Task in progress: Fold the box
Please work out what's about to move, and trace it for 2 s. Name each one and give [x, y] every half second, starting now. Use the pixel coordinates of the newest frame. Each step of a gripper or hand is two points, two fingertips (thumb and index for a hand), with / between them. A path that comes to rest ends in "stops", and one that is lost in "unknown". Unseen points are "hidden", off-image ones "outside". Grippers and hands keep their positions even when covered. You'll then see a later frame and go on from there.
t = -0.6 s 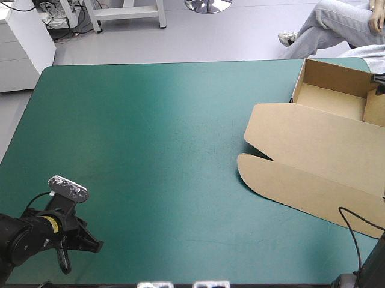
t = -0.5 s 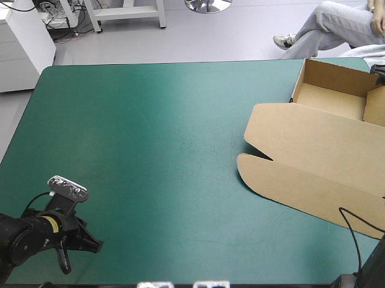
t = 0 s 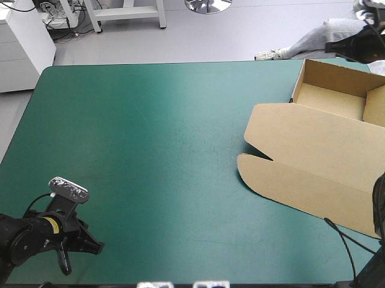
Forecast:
left gripper: [102, 247]/[87, 226] [107, 243]/[94, 221] [107, 241]/[95, 219] [107, 252]/[95, 228] [107, 256]/[95, 231]
right gripper: [326, 48]/[337, 46] [270, 116]/[277, 107] [284, 200]/[291, 176] [289, 239]/[297, 207] [292, 255]/[301, 220]
hand on the left: outside [355, 10]/[359, 16] [359, 11]/[364, 19] [356, 10]/[361, 17] [340, 7]/[344, 14]
hand on the right: outside [371, 25]/[380, 34] [379, 25]/[384, 32] [375, 23]/[383, 30] [356, 22]/[364, 30]

